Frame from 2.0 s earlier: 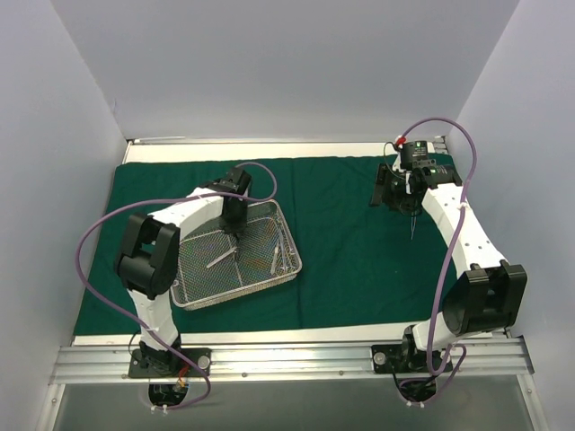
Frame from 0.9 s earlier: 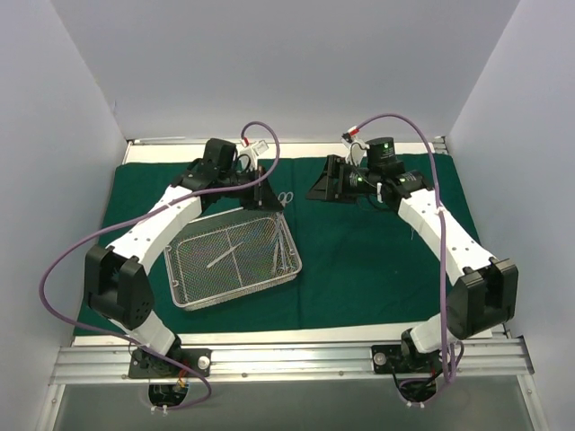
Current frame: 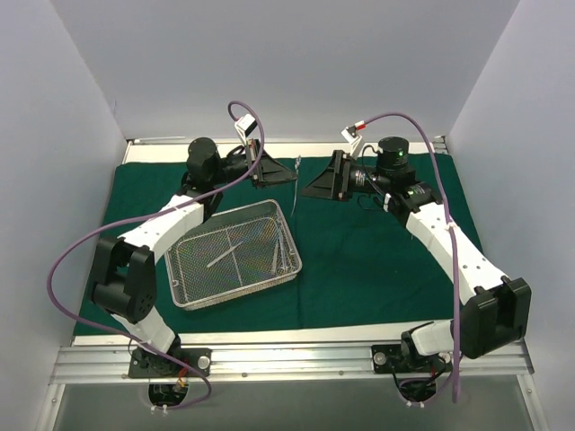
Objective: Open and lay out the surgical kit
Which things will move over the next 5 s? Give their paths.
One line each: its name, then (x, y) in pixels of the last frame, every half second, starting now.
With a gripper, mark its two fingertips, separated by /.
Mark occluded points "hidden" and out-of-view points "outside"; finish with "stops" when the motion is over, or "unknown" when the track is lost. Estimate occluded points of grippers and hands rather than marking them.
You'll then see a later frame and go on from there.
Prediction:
slim steel scissors: (296, 182) (299, 182) (300, 183) (356, 196) (395, 215) (400, 220) stops
left gripper: (296, 176)/(296, 179) (299, 175)/(299, 178) (299, 177)/(299, 180) (258, 181)/(260, 188) (246, 201)/(247, 206) (247, 209)/(248, 213) (248, 213)/(249, 217) (249, 215)/(249, 218) stops
right gripper: (301, 190)/(303, 196) (294, 192)/(296, 196) (292, 196)/(294, 199) (353, 201)/(356, 203) (392, 215)/(396, 215) (397, 218)/(401, 218) (395, 218)/(399, 218) (396, 218)/(399, 218) (396, 218)/(400, 218) (388, 219)/(397, 218) (390, 214)/(398, 214)

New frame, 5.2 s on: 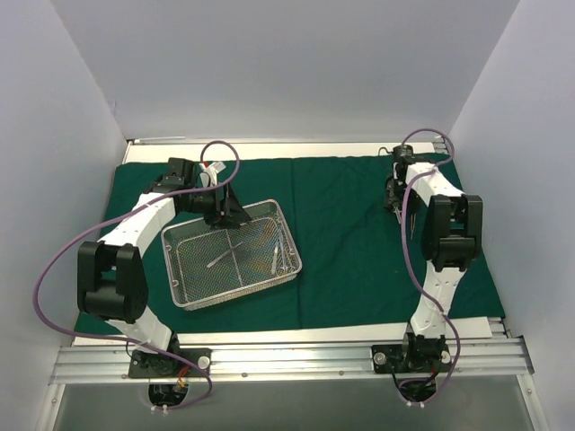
right gripper: (394, 211)/(399, 212) (393, 214)/(398, 215) (392, 216)/(396, 217) (395, 214)/(399, 215) (397, 213)/(402, 214) (396, 215)/(400, 216) (395, 217)/(399, 218) (396, 219)/(400, 220) (397, 220)/(401, 220) (398, 220)/(403, 220) (404, 218)/(412, 221)

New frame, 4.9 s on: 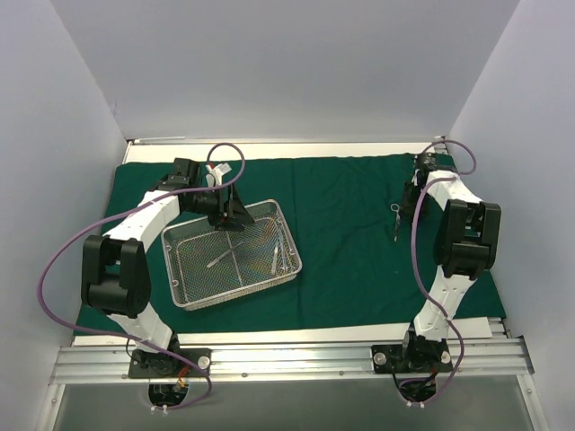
thin steel tweezers: (412, 224) (412, 224) (412, 224) (414, 212) (398, 204) (390, 202) (405, 210) (407, 219) (383, 223) (359, 226) (339, 214)
left gripper: (255, 221)/(255, 224) (256, 222)/(256, 225) (256, 222)/(256, 225) (256, 222)/(256, 225) (256, 224)/(256, 228) (255, 226)/(255, 231) (269, 220)/(269, 224) (295, 215)/(295, 220) (320, 222)/(323, 230) (345, 229)/(351, 239) (335, 215)/(338, 223)
right gripper: (402, 218)/(410, 221) (408, 217)/(419, 220) (412, 217)/(418, 219) (412, 205)/(417, 206) (399, 203)/(402, 205) (394, 206)/(396, 209) (410, 212)/(410, 216) (410, 219)/(411, 222) (385, 221)/(385, 224) (359, 223)/(360, 226) (350, 212)/(359, 227)

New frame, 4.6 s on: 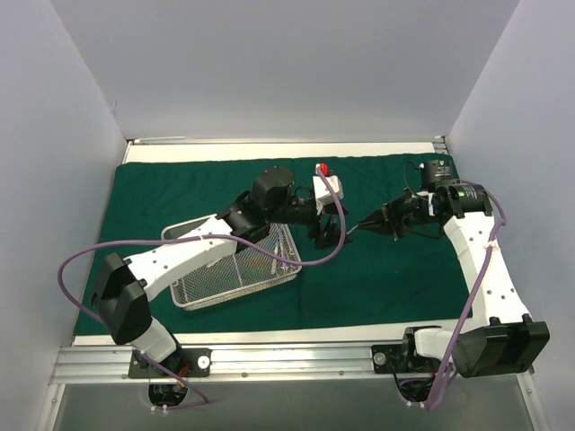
thin steel tweezers: (358, 226) (336, 212) (316, 200) (314, 223) (314, 224) (314, 223) (316, 217) (404, 202) (411, 212) (416, 219) (417, 220)
left gripper: (346, 229)/(352, 240) (333, 213)/(336, 220) (321, 199)/(319, 203) (315, 216)/(313, 220) (314, 217)/(312, 221) (313, 217)/(311, 220) (298, 197)/(286, 210) (253, 215)/(250, 219) (248, 220)/(244, 224) (245, 224)/(241, 228) (243, 226)/(239, 229)
right gripper: (358, 224)/(358, 226) (349, 211)/(359, 227) (340, 199)/(359, 226) (322, 206)/(330, 212) (310, 228)/(323, 235) (313, 227)/(320, 233) (320, 230)/(323, 234) (404, 221)/(407, 223) (409, 221)/(413, 223) (413, 223)/(418, 224) (413, 224)/(419, 225)

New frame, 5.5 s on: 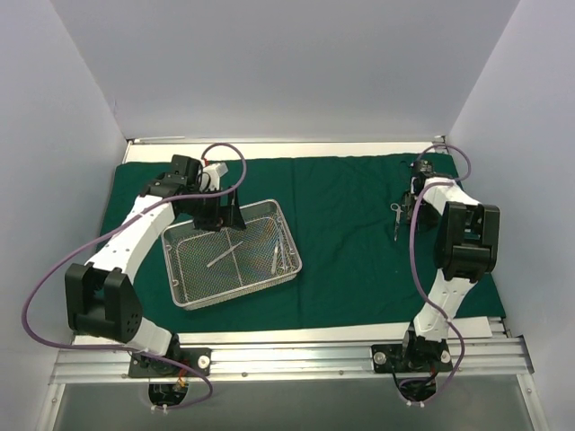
steel ring-handled scissors: (283, 251) (283, 251) (283, 251) (283, 251) (283, 251) (279, 252) (266, 258) (263, 257) (259, 253) stops
left gripper: (246, 227)/(240, 230) (263, 241)/(246, 242) (271, 251)/(255, 250) (277, 257)/(261, 256) (278, 259)/(263, 259) (276, 262)/(266, 263) (268, 261)/(264, 261) (264, 259)/(260, 259) (260, 254)/(257, 254) (265, 251)/(252, 249) (256, 260)/(248, 256)
right gripper: (411, 224)/(422, 227) (378, 188)/(400, 198) (376, 199)/(399, 209) (375, 208)/(398, 217) (373, 209)/(397, 218) (372, 209)/(396, 218) (370, 207)/(393, 215) (365, 207)/(388, 215) (355, 206)/(377, 213) (353, 212)/(375, 219) (353, 212)/(375, 219)

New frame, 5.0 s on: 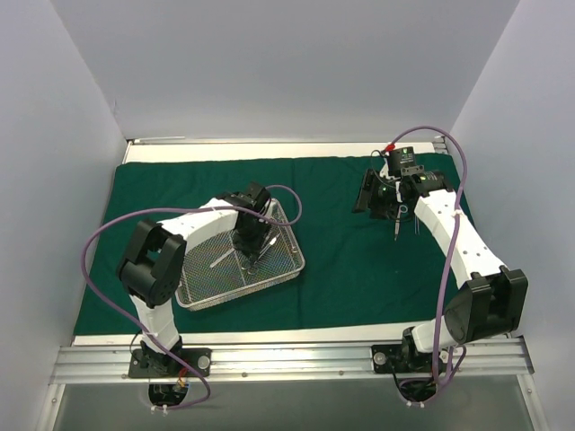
steel ring-handled scissors: (261, 252) (261, 253) (262, 253) (262, 252) (262, 251) (263, 250) (264, 249) (264, 238) (268, 233) (273, 230) (277, 228)
left gripper: (255, 260)/(248, 257) (263, 260)/(252, 257) (264, 259)/(256, 257) (262, 257)/(257, 255) (262, 255)/(256, 253) (263, 256)/(257, 255) (265, 255)/(260, 254) (264, 242)/(261, 243) (267, 234)/(264, 236) (274, 229)/(272, 232) (281, 220)/(278, 223)
right gripper: (353, 212)/(375, 219) (352, 213)/(375, 220) (352, 214)/(375, 221) (352, 214)/(375, 221) (352, 214)/(375, 221) (352, 214)/(375, 221) (353, 214)/(375, 221) (327, 202)/(348, 207) (292, 198)/(308, 207) (277, 203)/(292, 213) (274, 200)/(281, 205)

